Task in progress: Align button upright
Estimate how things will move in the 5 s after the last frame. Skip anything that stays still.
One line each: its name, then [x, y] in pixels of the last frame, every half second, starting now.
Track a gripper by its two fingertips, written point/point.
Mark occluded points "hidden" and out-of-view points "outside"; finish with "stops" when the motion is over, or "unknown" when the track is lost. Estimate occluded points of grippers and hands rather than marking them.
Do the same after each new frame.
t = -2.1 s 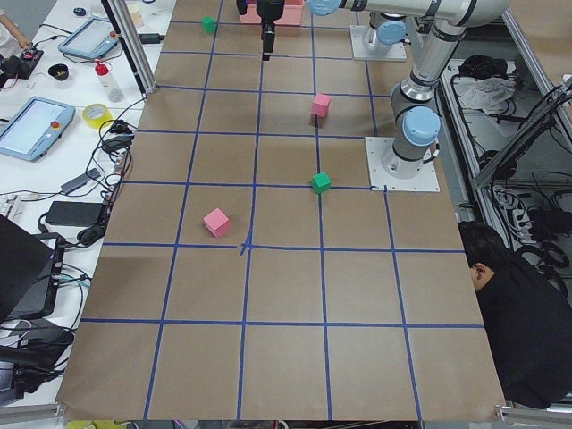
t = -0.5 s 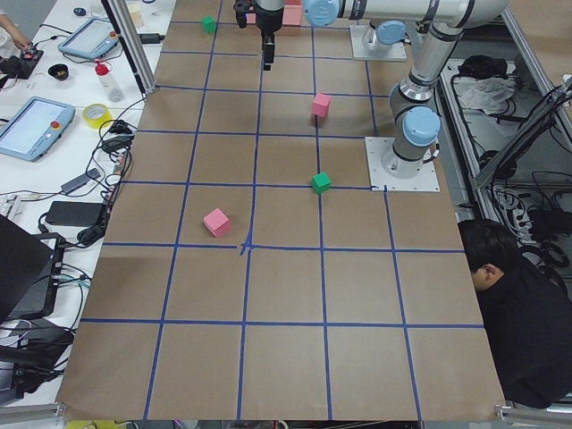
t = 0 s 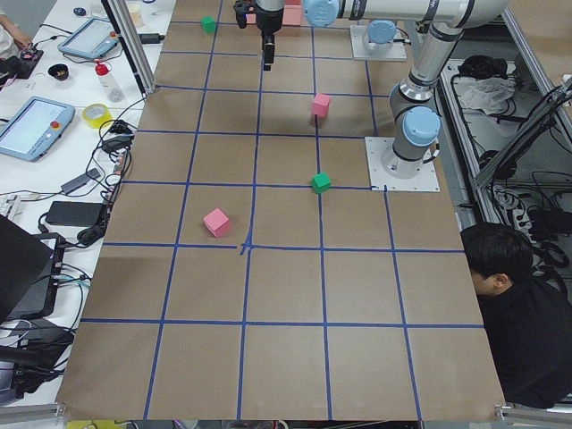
robot's right gripper: outside outside outside outside outside outside outside outside outside [270, 1]/outside [272, 1]/outside

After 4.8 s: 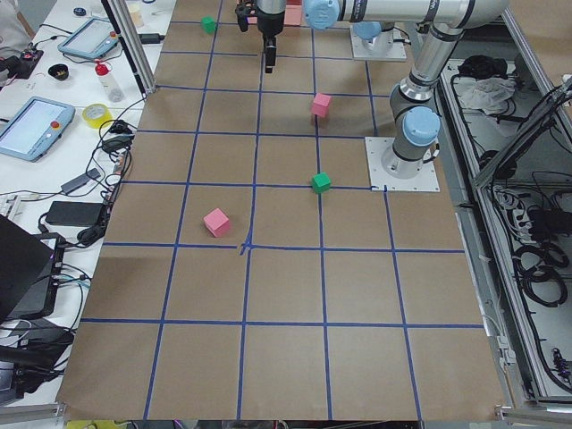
robot's right gripper: [271, 1]/outside [271, 1]/outside outside outside outside outside outside outside outside stops

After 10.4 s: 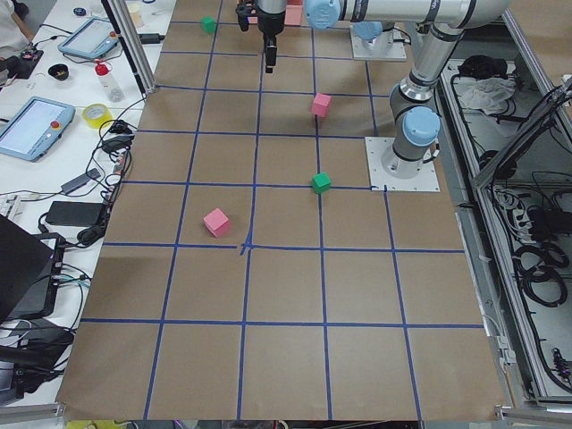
yellow-capped push button: hidden hidden hidden hidden hidden hidden hidden [240, 36] [237, 45] [234, 56] [233, 62]
robot's right gripper: [260, 7]/outside [262, 5]/[264, 2] outside outside outside [251, 2]/outside [240, 29]/[238, 24] [241, 42]/[239, 37] [236, 57]/[235, 52] [235, 66]/[232, 61] [237, 68]/[231, 64]

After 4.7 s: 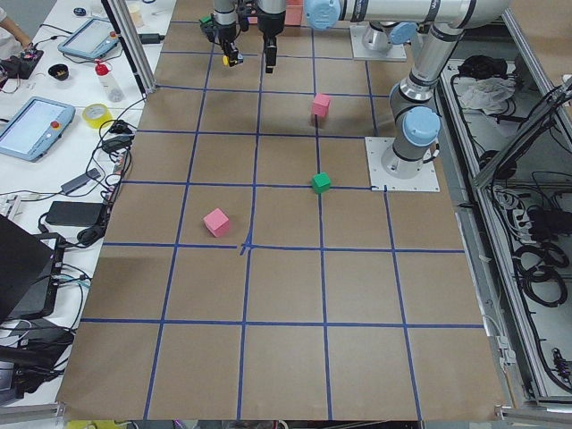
yellow-capped push button: [233, 60] [233, 64] [233, 68] [239, 78] [242, 85] [244, 89] [242, 91] [240, 91] [242, 94] stops
robot's right gripper: [236, 68]/[232, 63] [237, 68]/[231, 66] [241, 76]/[234, 76] [248, 86]/[243, 89] [254, 89]/[251, 94] [253, 93]/[251, 98] [248, 94]/[247, 99] [248, 95]/[247, 100] [251, 97]/[250, 103] [251, 87]/[250, 100] [254, 70]/[247, 82]

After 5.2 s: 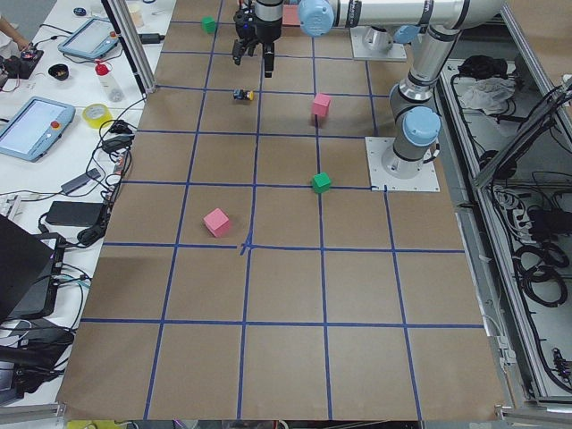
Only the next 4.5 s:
robot's left gripper: [268, 78]/[266, 59] [254, 88]/[254, 69] [247, 91]/[247, 73] [247, 91]/[247, 74] [247, 91]/[247, 75] [248, 99]/[248, 85] [248, 103]/[248, 89] [249, 104]/[249, 91] [250, 100]/[250, 93] [247, 95]/[247, 89]
robot's right gripper: [254, 60]/[242, 68] [245, 34]/[225, 28] [237, 11]/outside outside outside outside outside outside stops

